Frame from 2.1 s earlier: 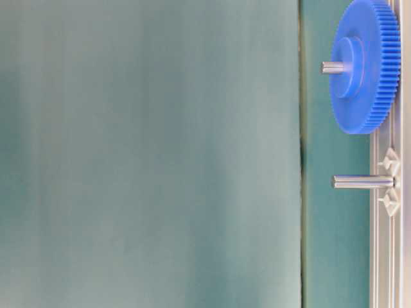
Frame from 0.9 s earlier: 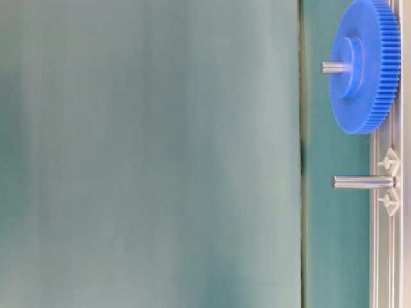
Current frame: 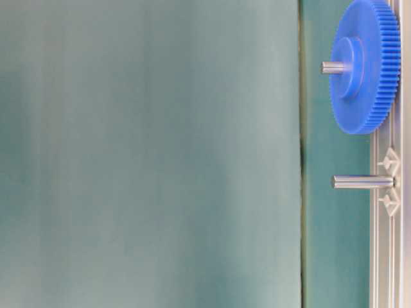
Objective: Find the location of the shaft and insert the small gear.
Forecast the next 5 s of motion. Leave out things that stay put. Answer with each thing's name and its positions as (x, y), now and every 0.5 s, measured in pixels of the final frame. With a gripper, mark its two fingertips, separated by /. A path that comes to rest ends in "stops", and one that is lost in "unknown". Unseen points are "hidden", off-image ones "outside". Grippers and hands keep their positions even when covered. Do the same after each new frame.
robot's left gripper: outside (295, 287)/(296, 289) (357, 261)/(359, 263) (404, 248)/(408, 249) outside outside outside outside outside outside outside

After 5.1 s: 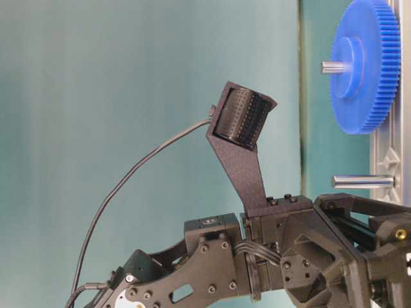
small blue gear: hidden hidden hidden hidden (323, 203) (306, 197) (291, 189) (282, 179) (312, 177) (335, 177) (333, 180)
robot's left gripper: outside outside outside (346, 206)/(381, 228) (292, 191)/(315, 214) (262, 180)/(278, 198) (253, 176)/(267, 189) (246, 167)/(259, 175) (274, 163)/(292, 170) (300, 165)/(321, 172) (297, 173)/(317, 182)

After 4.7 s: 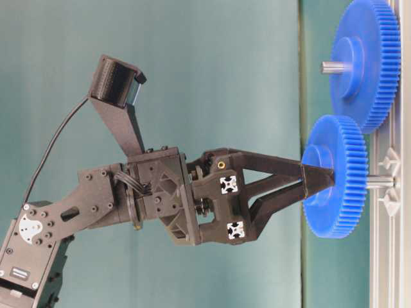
small blue gear: (336, 176) (331, 183) (331, 183) (332, 182) (346, 182) (362, 182) stops
robot's left gripper: (300, 166)/(322, 174) (297, 176)/(317, 185) (298, 176)/(318, 184) (299, 173)/(319, 182) (291, 175)/(314, 184) (280, 171)/(302, 180) (282, 174)/(304, 182) (282, 171)/(304, 179) (263, 174)/(282, 184) (237, 179)/(251, 191) (230, 180)/(241, 192)

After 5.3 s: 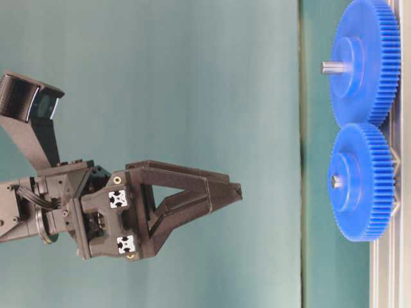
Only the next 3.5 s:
robot's left gripper: (218, 176)/(228, 188) (213, 173)/(222, 184) (213, 173)/(222, 184) (213, 173)/(222, 184) (216, 173)/(225, 184) (225, 179)/(235, 191) (223, 172)/(233, 183) (223, 168)/(233, 177)

